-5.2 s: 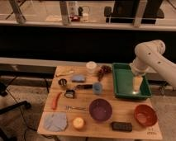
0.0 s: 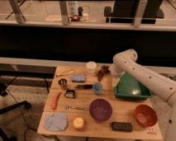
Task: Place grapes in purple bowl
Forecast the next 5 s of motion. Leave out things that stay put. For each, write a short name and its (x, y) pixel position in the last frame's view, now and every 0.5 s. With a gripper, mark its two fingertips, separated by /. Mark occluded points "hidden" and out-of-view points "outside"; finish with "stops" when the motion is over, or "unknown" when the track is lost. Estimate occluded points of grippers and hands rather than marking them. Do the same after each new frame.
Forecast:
robot's right gripper: (113, 84)/(108, 69) (108, 80)/(103, 65) (106, 80)/(102, 64) (107, 81)/(103, 66) (108, 81)/(105, 67) (107, 80)/(104, 65) (104, 77)/(101, 63) (103, 77)/(100, 63) (103, 78)/(101, 64) (103, 76)/(102, 69) (102, 71)/(102, 69)

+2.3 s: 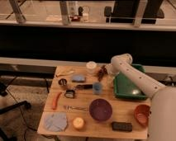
bunch of dark red grapes: (103, 72) (103, 72) (103, 72) (103, 72) (103, 72) (103, 71) (105, 68) (106, 69) (106, 73) (107, 77) (107, 82)
robot's right gripper: (107, 82)/(105, 67) (105, 78)/(102, 63) (103, 77)/(100, 63) (103, 77)/(100, 63) (103, 77)/(101, 67) (102, 73)/(102, 71) (104, 67)/(104, 66) (109, 65)/(108, 63) (112, 66)/(112, 64) (106, 68)/(106, 66) (107, 73)/(106, 70)

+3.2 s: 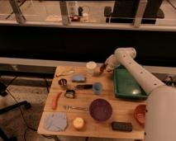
bunch of dark red grapes: (106, 66) (106, 70) (107, 75) (107, 79) (107, 83) (108, 88) (108, 92) (108, 96) (109, 101) (109, 105) (109, 106)
robot's right gripper: (106, 66)/(106, 64) (111, 65)/(111, 63) (110, 66)/(110, 64) (105, 70)/(104, 67) (108, 75)/(108, 73) (111, 80)/(110, 77) (111, 85)/(111, 83) (113, 94)/(112, 91) (111, 99)/(110, 97) (109, 103)/(108, 100) (109, 105)/(108, 102)

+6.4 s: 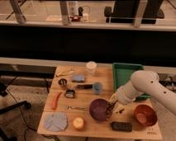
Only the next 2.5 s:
bunch of dark red grapes: (111, 108) (112, 109) (111, 109) (106, 109) (100, 109) (95, 107)
robot's right gripper: (111, 105)/(110, 103) (113, 107)/(112, 104) (112, 106)/(112, 104) (107, 105)/(106, 104) (98, 106)/(98, 105) (94, 104)/(94, 103)

